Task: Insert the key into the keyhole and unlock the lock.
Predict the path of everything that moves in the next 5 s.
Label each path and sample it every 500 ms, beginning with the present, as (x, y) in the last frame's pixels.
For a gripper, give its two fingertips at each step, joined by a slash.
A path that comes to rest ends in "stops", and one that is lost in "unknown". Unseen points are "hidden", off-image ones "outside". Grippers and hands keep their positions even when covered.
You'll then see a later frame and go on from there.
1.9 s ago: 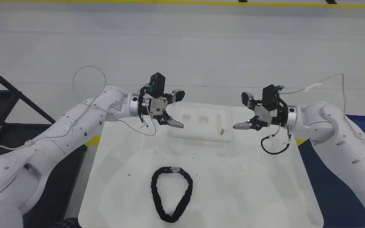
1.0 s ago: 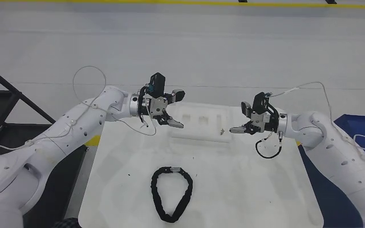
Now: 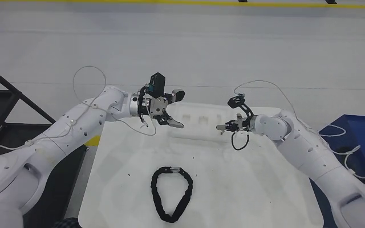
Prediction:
small metal key: (222, 132) (222, 132) (222, 132) (222, 132) (222, 132) (222, 132) (222, 132) (221, 132) (220, 131) (215, 129) (211, 125)
robot's right gripper: (216, 128)/(235, 119) (211, 130)/(234, 126) (210, 130)/(234, 126) (206, 135)/(229, 127) (206, 136)/(228, 128) (213, 133)/(224, 130) (216, 133)/(223, 132) (217, 134)/(222, 133) (220, 132)/(220, 132) (216, 124)/(217, 124) (210, 126)/(210, 126)

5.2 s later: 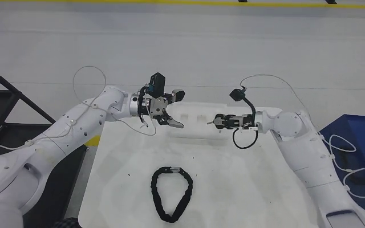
small metal key: (212, 122) (222, 114) (239, 101) stops
robot's left gripper: (184, 93)/(183, 128) (184, 93)/(183, 128) (184, 93)/(183, 128) (184, 93)/(183, 128) (186, 93)/(186, 129) (184, 124)/(179, 159) (183, 146)/(175, 179) (179, 151)/(171, 182) (178, 152)/(170, 183) (175, 147)/(171, 178) (176, 155)/(171, 188)
robot's right gripper: (212, 122)/(213, 122) (223, 112)/(223, 112) (240, 101)/(240, 100) stops

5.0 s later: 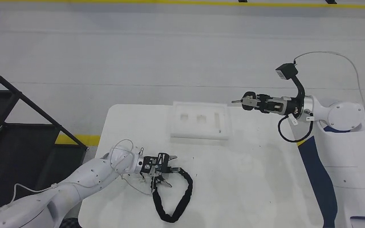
small metal key: (239, 101) (239, 101) (239, 101) (238, 102) (234, 108) (226, 126) (224, 127) (223, 128) (222, 129) (220, 129) (217, 131)
black chain lock: (172, 194) (172, 194) (172, 194) (174, 190) (179, 174) (190, 148) (195, 151) (194, 146) (200, 144) (202, 146) (203, 146)
robot's left gripper: (176, 155)/(171, 188) (174, 155)/(171, 184) (176, 167)/(176, 172) (179, 163)/(179, 164) (185, 154)/(185, 155) (195, 140)/(195, 141) (199, 131)/(199, 133) (200, 132)/(200, 133) (203, 130)/(203, 131) (203, 133)/(204, 134) (205, 133)/(206, 134)
robot's right gripper: (240, 101)/(240, 101) (240, 101)/(240, 101) (240, 101)/(240, 101) (240, 101)/(240, 101) (234, 108)/(234, 108) (228, 125)/(228, 125) (224, 126)/(224, 126) (223, 127)/(223, 127) (221, 128)/(221, 128) (220, 128)/(220, 128) (218, 133)/(218, 133)

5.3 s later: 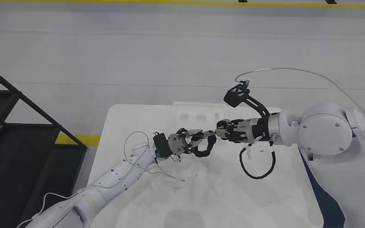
small metal key: (216, 132) (214, 132) (212, 132) (211, 132) (209, 133) (210, 132) (209, 133) (208, 135) (210, 137) (213, 139) (215, 140)
black chain lock: (204, 145) (202, 146) (202, 145) (201, 145) (201, 145) (200, 145) (200, 145) (199, 146) (200, 149) (198, 154) (196, 155)
robot's right gripper: (215, 132)/(215, 132) (212, 132)/(213, 132) (211, 133)/(211, 132) (210, 131)/(210, 131) (208, 132)/(208, 132) (209, 133)/(209, 133) (208, 134)/(209, 133) (207, 136)/(207, 135) (201, 140)/(219, 121) (214, 159)/(222, 117) (217, 159)/(224, 117)

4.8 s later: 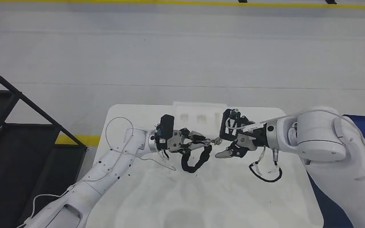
small metal key: (215, 141) (214, 140) (214, 139) (213, 138) (214, 138) (214, 139) (213, 160) (211, 181) (210, 193) stops
black chain lock: (196, 156) (195, 154) (194, 153) (193, 151) (194, 153) (197, 160) (196, 164) (194, 169) (192, 172) stops
robot's left gripper: (205, 139)/(205, 141) (206, 138)/(206, 139) (205, 134)/(205, 135) (204, 136)/(204, 137) (204, 138)/(204, 139) (206, 141)/(205, 143) (200, 147)/(200, 148) (201, 178)/(200, 179) (203, 163)/(197, 188) (187, 102)/(185, 135) (176, 65)/(180, 99)
robot's right gripper: (216, 159)/(224, 117) (216, 159)/(223, 116) (220, 162)/(222, 118) (215, 149)/(215, 133) (212, 138)/(212, 138) (214, 140)/(214, 140) (215, 151)/(223, 133) (220, 159)/(233, 126) (219, 158)/(230, 122) (229, 139)/(235, 101) (234, 116)/(239, 80)

